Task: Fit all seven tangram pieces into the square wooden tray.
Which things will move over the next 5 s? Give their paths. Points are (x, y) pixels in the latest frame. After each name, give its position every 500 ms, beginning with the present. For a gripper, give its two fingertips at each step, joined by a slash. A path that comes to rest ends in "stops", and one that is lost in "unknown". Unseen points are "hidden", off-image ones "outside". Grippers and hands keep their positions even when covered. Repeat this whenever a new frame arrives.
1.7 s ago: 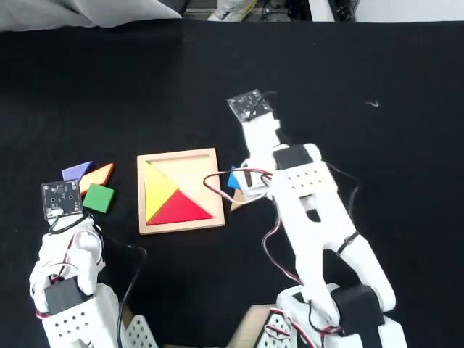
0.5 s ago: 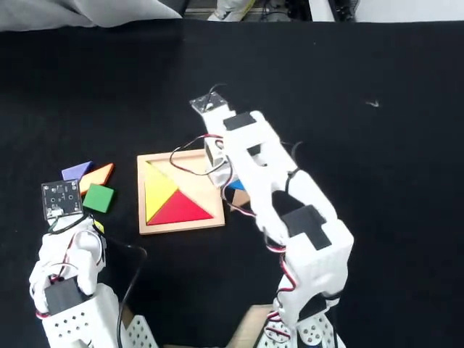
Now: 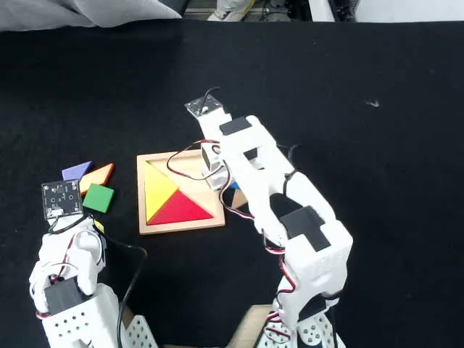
small blue triangle: (235, 181) (235, 181) (236, 181) (237, 181) (238, 182) (219, 179) (188, 175) (169, 169) (166, 169) (163, 167) (159, 165)
right gripper: (221, 189)/(243, 176) (223, 189)/(243, 177) (225, 188)/(243, 178) (227, 187)/(243, 178) (228, 186)/(244, 178) (212, 185)/(223, 174) (183, 184)/(189, 167) (167, 180)/(171, 161) (162, 166)/(168, 150) (160, 167)/(167, 151) (158, 173)/(166, 156)

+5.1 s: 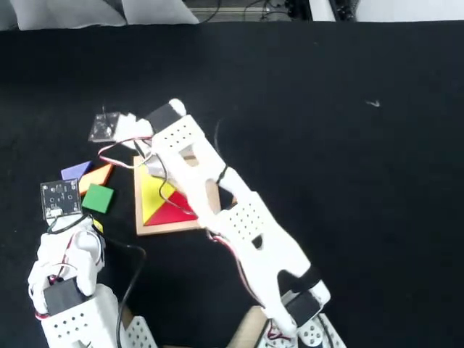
green square: (99, 198) (99, 198) (99, 198) (99, 198) (99, 198) (99, 198) (99, 198) (94, 208) (93, 211) (93, 215) (94, 216)
purple triangle: (75, 177) (75, 177) (75, 177) (75, 177) (75, 177) (75, 177) (75, 177) (71, 179) hidden hidden (65, 182)
left gripper: (96, 220)/(89, 223) (95, 220)/(89, 222) (91, 212)/(84, 215) (88, 194)/(77, 198) (104, 197)/(80, 197) (107, 186)/(83, 182) (107, 171)/(86, 163) (95, 188)/(79, 173) (98, 188)/(81, 174) (95, 194)/(82, 174) (96, 193)/(85, 173)
right gripper: (158, 174)/(166, 157) (169, 151)/(177, 137) (201, 151)/(211, 139) (232, 207)/(243, 195) (235, 231)/(246, 219) (239, 234)/(250, 222) (243, 232)/(254, 221) stops

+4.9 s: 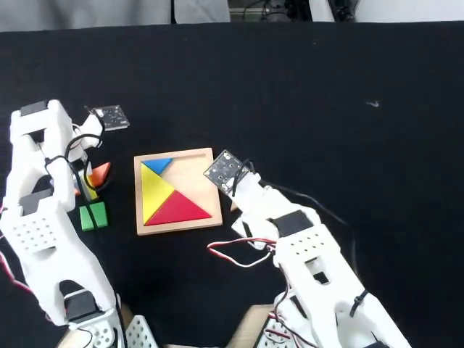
small blue triangle: (157, 165) (157, 165) (162, 165) (169, 165) stops
orange parallelogram: (91, 179) (101, 175) (109, 167) hidden hidden hidden hidden hidden hidden hidden hidden
left gripper: (94, 195)/(83, 174) (101, 188)/(93, 170) (128, 173)/(118, 159) (164, 161)/(150, 154) outside outside outside outside outside outside outside
right gripper: (244, 232)/(255, 220) (244, 232)/(255, 220) (259, 224)/(272, 215) (289, 205)/(304, 203) (289, 203)/(304, 200) (289, 203)/(304, 200) (289, 205)/(304, 202) (289, 206)/(304, 203) (288, 208)/(303, 205) (283, 210)/(299, 206) (283, 210)/(299, 206)

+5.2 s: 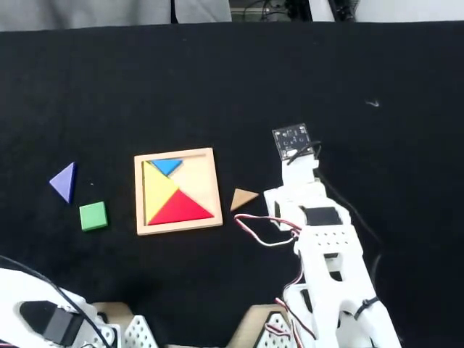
left gripper: outside outside outside outside outside outside outside outside (19, 241)/(4, 224) (91, 224)/(74, 214) (153, 208)/(144, 203)
right gripper: (283, 210)/(299, 206) (283, 210)/(299, 206) (283, 210)/(299, 206) (283, 210)/(299, 206) (283, 210)/(299, 206) (283, 210)/(299, 206) (283, 210)/(299, 206) (283, 210)/(299, 206) (283, 210)/(299, 206) (289, 209)/(304, 205) (293, 208)/(308, 205)

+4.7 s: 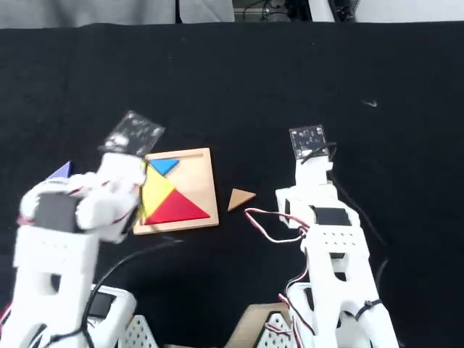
left gripper: (139, 212)/(120, 207) (162, 206)/(160, 200) (185, 199)/(199, 194) (184, 194)/(201, 188) (176, 190)/(194, 183) (169, 186)/(186, 177) (160, 177)/(176, 172) (155, 161)/(165, 165) (144, 141)/(142, 162) (83, 175)/(83, 196) (68, 210)/(73, 229)
right gripper: (293, 208)/(308, 205) (293, 208)/(308, 205) (293, 208)/(308, 205) (293, 208)/(308, 205) (293, 208)/(308, 205) (293, 208)/(308, 205) (293, 208)/(308, 205) (293, 208)/(308, 205) (278, 209)/(293, 204) (209, 218)/(224, 202) (194, 209)/(208, 188)

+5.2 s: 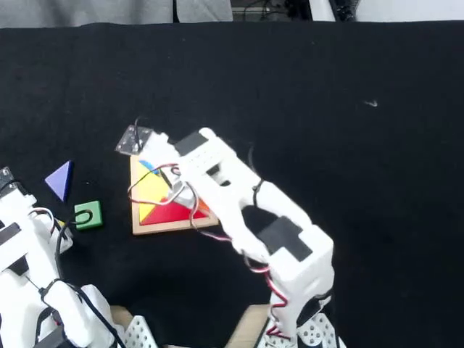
orange parallelogram: (192, 193) (192, 193) (192, 193) (194, 191) (196, 188) (197, 188) (195, 189) (216, 177) (240, 171) (254, 167) (253, 167)
right gripper: (188, 205)/(202, 183) (186, 199)/(201, 181) (186, 199)/(197, 185) (187, 196)/(199, 183) (189, 194)/(201, 181) (191, 195)/(202, 181) (189, 196)/(200, 181) (208, 179)/(221, 167) (233, 173)/(246, 163) (246, 170)/(261, 161) (246, 172)/(261, 161)

